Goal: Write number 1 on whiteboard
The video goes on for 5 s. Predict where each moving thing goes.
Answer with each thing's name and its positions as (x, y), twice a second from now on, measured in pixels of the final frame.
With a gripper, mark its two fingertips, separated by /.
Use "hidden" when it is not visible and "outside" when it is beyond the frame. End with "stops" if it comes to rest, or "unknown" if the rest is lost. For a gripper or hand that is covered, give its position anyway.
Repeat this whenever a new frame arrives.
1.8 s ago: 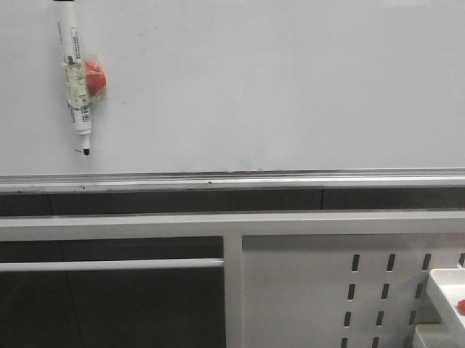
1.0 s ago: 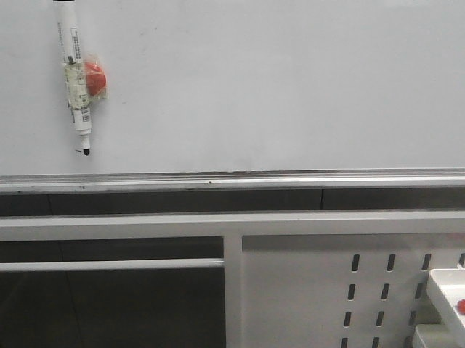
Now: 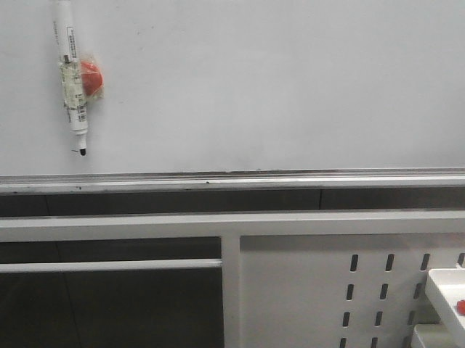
white marker with taped red magnet: (77, 73) (77, 73) (77, 73) (77, 73) (85, 67) (93, 60) (112, 41) (148, 4) (134, 5) stops
left gripper: outside outside (17, 69)/(0, 36) (75, 92)/(42, 62) (96, 93)/(72, 66) (117, 93)/(101, 70) (138, 84)/(125, 59) (161, 61)/(141, 24) (150, 69)/(126, 30) stops

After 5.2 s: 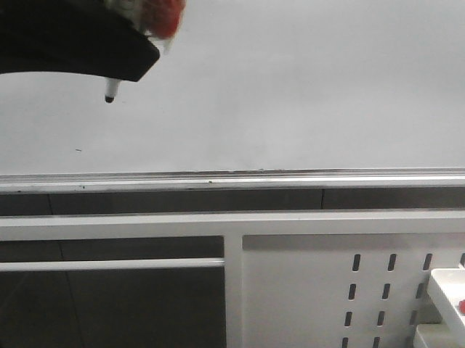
white marker with taped red magnet: (134, 4) (127, 14) (131, 37) (233, 3) (283, 6) (281, 7) (278, 9) (268, 11) (264, 131) hidden hidden
left gripper: (149, 67)/(126, 29) (147, 86)/(111, 29) (117, 110)/(92, 30) outside outside outside outside outside outside outside outside
right gripper: outside outside (142, 2)/(134, 0) outside (317, 0)/(322, 0) (301, 0)/(308, 0) (285, 0)/(296, 0) (273, 0)/(284, 0) (250, 128)/(273, 113) outside outside

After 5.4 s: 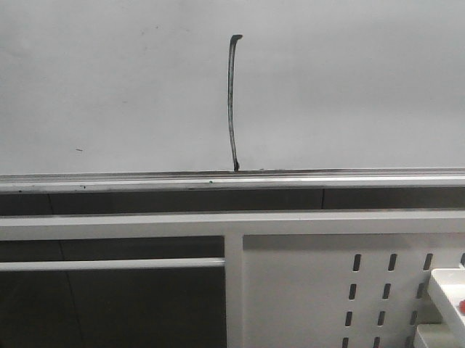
white marker with taped red magnet: hidden hidden hidden hidden hidden hidden (123, 2) (148, 16) (135, 40) (125, 47) (126, 49)
left gripper: outside outside outside outside outside outside outside (176, 50)/(179, 11) (164, 86)/(179, 54) (160, 94)/(173, 56) (162, 98)/(175, 57)

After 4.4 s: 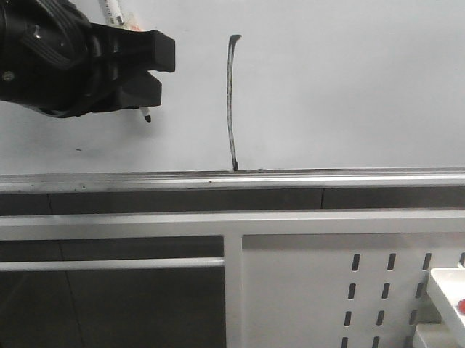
white marker with taped red magnet: (125, 46) (126, 49) (129, 56) (127, 59) (124, 62) stops
left gripper: (159, 94)/(173, 56) (162, 97)/(175, 56) (164, 107)/(173, 61) (162, 110)/(171, 62) (171, 113)/(171, 63) outside outside outside outside outside outside

